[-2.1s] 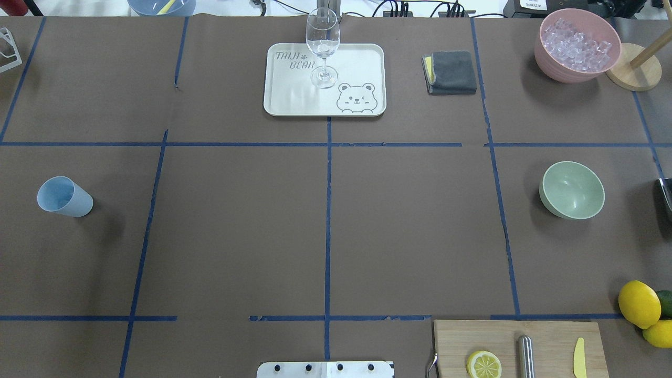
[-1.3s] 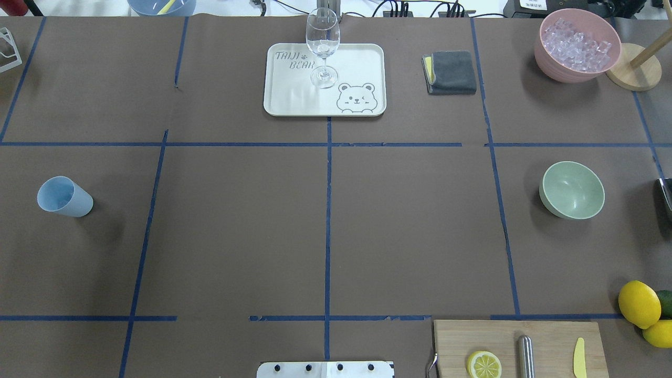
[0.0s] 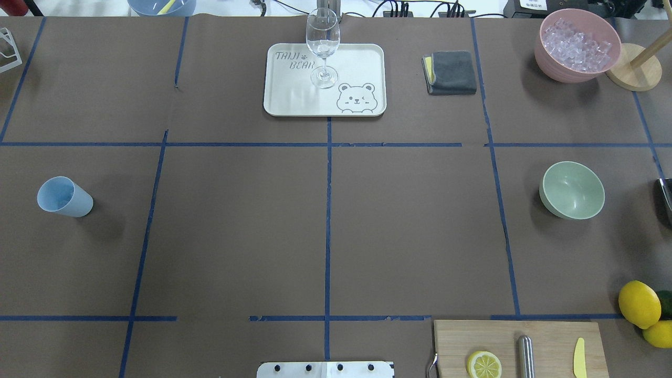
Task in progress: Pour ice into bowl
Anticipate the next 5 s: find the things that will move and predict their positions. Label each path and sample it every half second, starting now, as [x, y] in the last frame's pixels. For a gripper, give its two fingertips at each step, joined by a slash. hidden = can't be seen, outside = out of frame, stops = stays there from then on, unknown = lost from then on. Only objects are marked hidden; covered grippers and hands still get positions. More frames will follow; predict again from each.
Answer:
light green bowl: [572, 190] [572, 190] [572, 190] [570, 190] [562, 187] [512, 175] [426, 165] [297, 181] [239, 183] [233, 196] [237, 198]
robot's left gripper: outside outside outside outside/[2, 153] outside/[33, 165] [38, 197]/[81, 198] [38, 220]/[82, 219] [31, 224]/[73, 225] [24, 222]/[65, 224] [30, 215]/[71, 217] [32, 208]/[74, 210]
robot's right gripper: outside [615, 172]/[651, 176] [578, 184]/[612, 189] [576, 193]/[602, 197] [580, 194]/[582, 194] [549, 179]/[550, 179] [445, 175]/[447, 176] [329, 193]/[331, 194] [266, 192]/[267, 193] [258, 204]/[262, 205] [236, 194]/[264, 205]

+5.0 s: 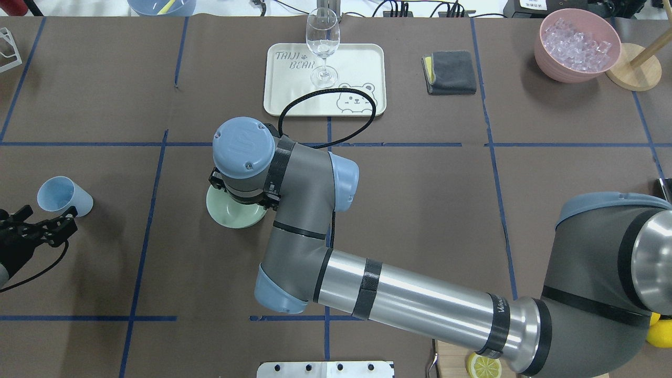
light blue cup: [65, 197] [65, 197] [65, 197] [65, 197] [66, 197] [66, 196] [73, 191] [89, 182] [100, 169] [110, 158] [130, 163]
robot's left gripper: [32, 208]/[74, 210] [41, 204]/[83, 205] [48, 201]/[89, 202] [56, 200]/[96, 201] [52, 200]/[92, 201] [54, 199]/[90, 200] [64, 195]/[93, 196] [81, 187]/[110, 189] [95, 169]/[126, 172] [104, 155]/[136, 158] [115, 154]/[150, 161]
robot's right gripper: [235, 194]/[264, 205] [227, 183]/[267, 198] [247, 168]/[287, 181] [271, 148]/[312, 158] [292, 139]/[333, 149] [301, 140]/[342, 149] [305, 141]/[347, 151] [313, 144]/[355, 154] [323, 149]/[366, 159] [338, 154]/[380, 164] [347, 157]/[390, 166]

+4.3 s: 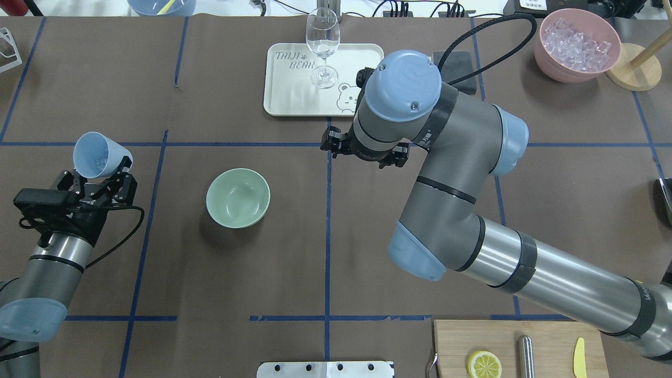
light blue cup: [102, 156] [122, 161] [143, 167] [159, 168] [174, 166] [179, 165] [178, 164] [176, 163] [176, 162] [177, 160] [186, 156]
clear ice cubes: hidden hidden hidden [158, 168] [173, 170] hidden hidden [198, 181] [230, 197] [242, 203] [243, 204]
robot's left gripper: [95, 157]/[127, 159] [112, 153]/[147, 158] [128, 158]/[162, 168] [143, 158]/[170, 173] [156, 151]/[176, 166] [169, 152]/[180, 166] [171, 151]/[174, 165] [171, 150]/[170, 163] [173, 150]/[169, 163] [174, 148]/[169, 161] [181, 142]/[177, 157]
robot's right gripper: [335, 154]/[378, 163] [343, 156]/[386, 165] [349, 158]/[392, 167] [352, 159]/[395, 168] [360, 163]/[402, 171] stops

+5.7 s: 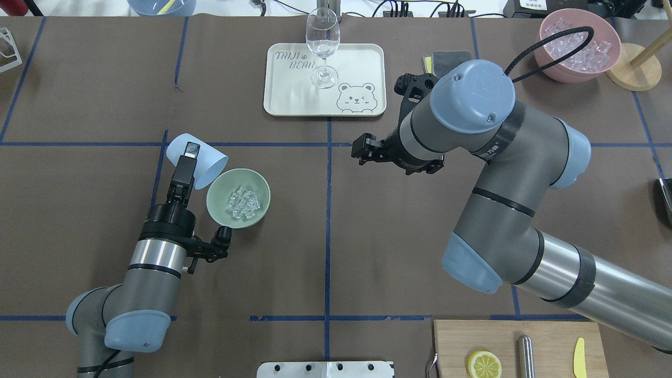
light blue cup: [196, 161] [176, 163] [139, 167] [97, 173] [54, 180] [39, 185] [33, 185] [35, 184] [43, 186] [51, 191] [58, 196]
robot's left gripper: [193, 145]/[189, 162] [177, 147]/[174, 166] [136, 149]/[139, 171] [80, 154]/[92, 178] [40, 163]/[64, 187] [27, 175]/[58, 194] [27, 184]/[58, 196] [28, 183]/[59, 190] [41, 185]/[70, 191] [45, 190]/[75, 196] [45, 192]/[78, 200]

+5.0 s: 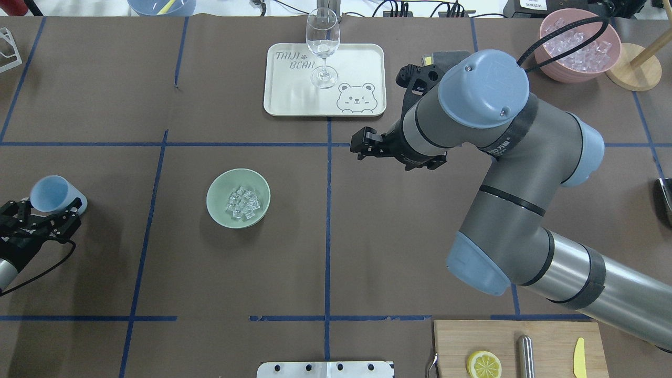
robot's left gripper: [45, 192]/[78, 200] [40, 194]/[80, 203] [46, 197]/[85, 206] [47, 197]/[86, 206] [46, 196]/[85, 205] [44, 194]/[83, 203] [35, 190]/[75, 199] [27, 180]/[67, 189] [18, 151]/[63, 165] outside/[40, 153] outside/[0, 144]
robot's right gripper: [361, 156]/[404, 165] [360, 155]/[404, 165] [361, 155]/[405, 165] [361, 155]/[405, 165] [361, 155]/[405, 165] [360, 155]/[404, 165] [359, 156]/[403, 165] [357, 160]/[400, 169] [339, 180]/[383, 189] [308, 198]/[351, 207] [279, 194]/[321, 203]

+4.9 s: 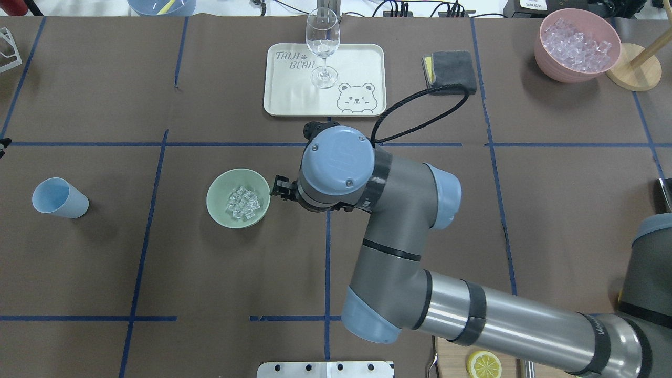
light green bowl: [237, 198] [237, 198] [237, 198] [238, 199] [233, 200] [232, 186] [278, 174] [379, 171] [475, 178] [544, 189] [574, 198]
clear ice cubes: [243, 204] [243, 204] [243, 204] [243, 204] [239, 205] [237, 193] [279, 184] [375, 182] [465, 189] [531, 200] [560, 207]
robot's left gripper: outside/[9, 143] outside outside outside outside outside outside outside outside outside outside
robot's right gripper: [289, 197]/[331, 206] [257, 187]/[298, 196] [245, 194]/[284, 203] [250, 206]/[284, 213] [259, 208]/[264, 209] [250, 201]/[253, 201] [307, 184]/[310, 184] [406, 169]/[409, 170] [499, 172]/[502, 172] [570, 193]/[572, 193] [595, 199]/[597, 199]

